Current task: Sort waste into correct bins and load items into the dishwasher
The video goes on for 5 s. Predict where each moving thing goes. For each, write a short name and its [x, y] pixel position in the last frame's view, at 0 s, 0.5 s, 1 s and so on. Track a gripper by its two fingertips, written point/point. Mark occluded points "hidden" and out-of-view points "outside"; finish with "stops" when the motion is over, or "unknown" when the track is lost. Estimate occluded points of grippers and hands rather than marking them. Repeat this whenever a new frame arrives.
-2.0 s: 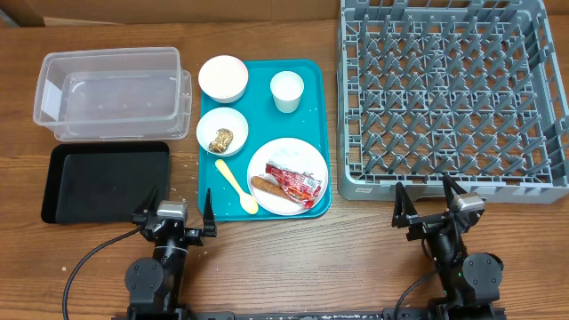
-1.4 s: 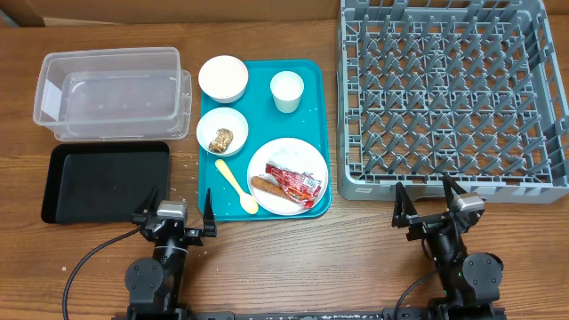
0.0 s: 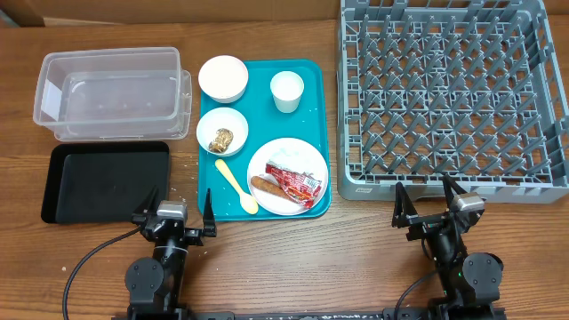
white paper cup: [286, 92] [286, 92] [286, 92] [286, 92] [286, 92] [286, 92] [286, 92] [286, 92] [286, 92] [291, 87] [302, 75]
robot's left gripper: [160, 186]/[208, 190] [160, 186]/[208, 190] [160, 186]/[208, 190] [167, 183]/[214, 191] [167, 177]/[217, 189] [161, 123]/[214, 138] [199, 55]/[247, 65] [245, 72]/[279, 76] [262, 86]/[288, 86] [277, 99]/[280, 99] [290, 69]/[291, 69]
robot's right gripper: [399, 184]/[444, 176] [399, 184]/[444, 176] [399, 183]/[444, 176] [402, 181]/[448, 172] [414, 180]/[465, 170] [433, 156]/[491, 148] [413, 116]/[468, 109] [389, 119]/[435, 116] [387, 123]/[433, 120] [387, 123]/[433, 120] [382, 109]/[425, 106]

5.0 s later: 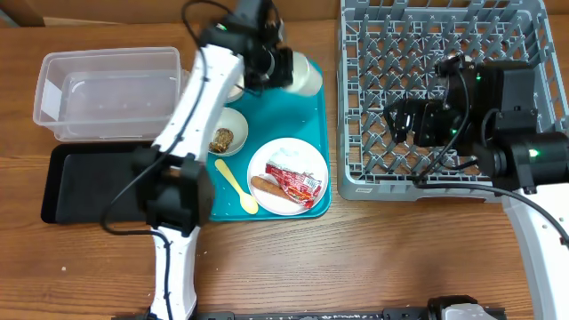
white paper cup: [302, 76] [306, 63] [320, 65] [323, 79] [325, 72] [319, 57] [317, 54] [327, 59] [328, 60] [327, 61] [343, 65]
robot's left gripper: [290, 75]/[291, 75] [285, 56]/[285, 55] [337, 79]/[337, 79] [337, 79]/[339, 75] [338, 77]/[338, 76] [328, 63]/[328, 62] [327, 62]/[327, 61] [338, 68]/[338, 68] [341, 69]/[341, 69] [341, 73]/[342, 66] [343, 76]/[345, 64]
robot's right gripper: [384, 111]/[428, 109] [345, 73]/[369, 54] [336, 82]/[347, 62] [336, 81]/[344, 67] [343, 74]/[350, 63] [344, 83]/[352, 64] [337, 82]/[346, 63] [336, 77]/[349, 59] [338, 75]/[346, 57] [339, 77]/[344, 61] [364, 72]/[368, 56]

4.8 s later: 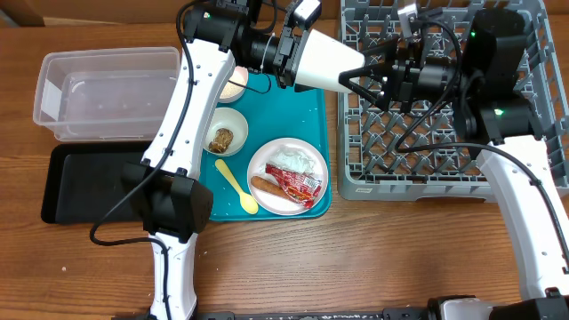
white paper cup: [328, 62] [360, 67] [391, 72] [378, 124] [378, 152] [375, 159] [370, 161] [365, 163] stops
robot's left gripper: [343, 76]/[344, 65] [342, 76]/[345, 64] [291, 75]/[310, 71] [230, 71]/[260, 72] [219, 69]/[249, 70] [216, 71]/[250, 73] [212, 82]/[249, 84] [187, 74]/[228, 68] [233, 125]/[258, 121] [247, 143]/[257, 142] [250, 140]/[251, 140]
robot's right gripper: [343, 78]/[347, 61] [386, 68]/[389, 56] [404, 75]/[413, 79] [375, 127]/[400, 135] [377, 142]/[403, 150] [364, 149]/[403, 160] [352, 114]/[394, 125] [319, 99]/[358, 104] [341, 97]/[380, 104] [347, 98]/[386, 105] [349, 98]/[389, 105]

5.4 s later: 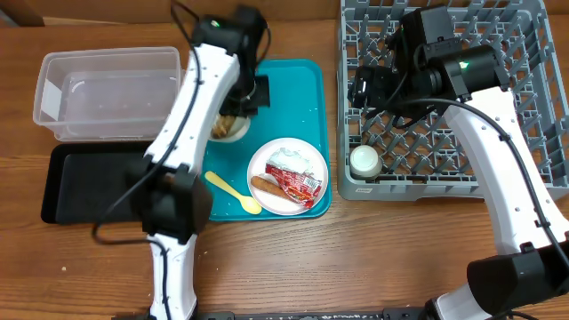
white bowl: [225, 119] [190, 137] [155, 155] [120, 172] [117, 166] [113, 161] [117, 157] hidden hidden hidden hidden
brown food scrap: [222, 125] hidden hidden hidden hidden [111, 191] [116, 196] stops
robot's left gripper: [251, 113]/[251, 113] [193, 122]/[194, 122] [159, 156]/[160, 156] [120, 162]/[120, 162] [113, 154]/[113, 154] [106, 155]/[106, 155] [134, 112]/[134, 112] [250, 73]/[250, 73] [300, 83]/[300, 83] [291, 104]/[304, 111] [240, 48]/[265, 52]
robot's right gripper: [350, 97]/[390, 104] [351, 98]/[391, 105] [351, 100]/[392, 107] [351, 99]/[391, 106] [352, 102]/[392, 109] [352, 103]/[393, 110] [352, 104]/[393, 111] [354, 108]/[396, 113] stops

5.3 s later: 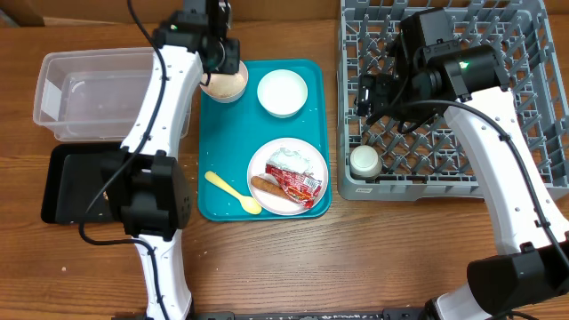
pale pink bowl: [223, 78] hidden hidden hidden hidden hidden [211, 88] [190, 90] [163, 140] [140, 174] [153, 172]
white rice: [224, 83] hidden hidden hidden hidden hidden [211, 91] [190, 94] [161, 146] [133, 180] [144, 182]
robot's left gripper: [221, 64]/[235, 65] [233, 86]/[247, 90] [236, 95]/[246, 97] [244, 98]/[244, 98] [243, 107]/[245, 108] [244, 109]/[244, 109] [233, 70]/[234, 70] [224, 72]/[224, 72] [190, 132]/[190, 132] [158, 160]/[158, 160] [154, 159]/[154, 159]

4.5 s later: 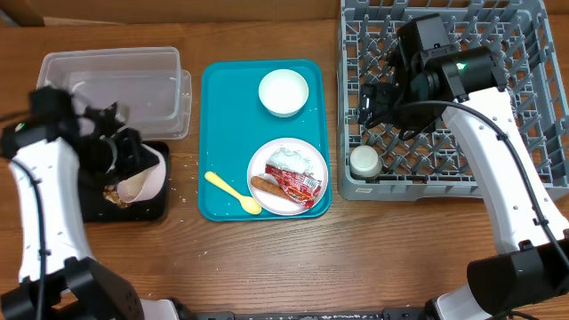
brown food scrap: [116, 195] [120, 197] [132, 195] stops
pale pink bowl: [140, 174] [153, 172] [163, 160] [158, 153] [141, 156] [160, 139] [212, 71] [218, 101] [223, 124] stops
white rice: [133, 180] [144, 182] [156, 184] [159, 182] stops
black tray: [106, 182] [106, 182] [123, 180] stops
robot's left gripper: [158, 160]/[158, 160] [154, 159]/[154, 159] [157, 147]/[157, 147] [144, 143]/[144, 143] [127, 146]/[127, 146] [140, 119]/[140, 119] [231, 74]/[231, 74] [246, 109]/[246, 109] [240, 120]/[257, 123] [244, 113]/[273, 122] [276, 144]/[304, 162]

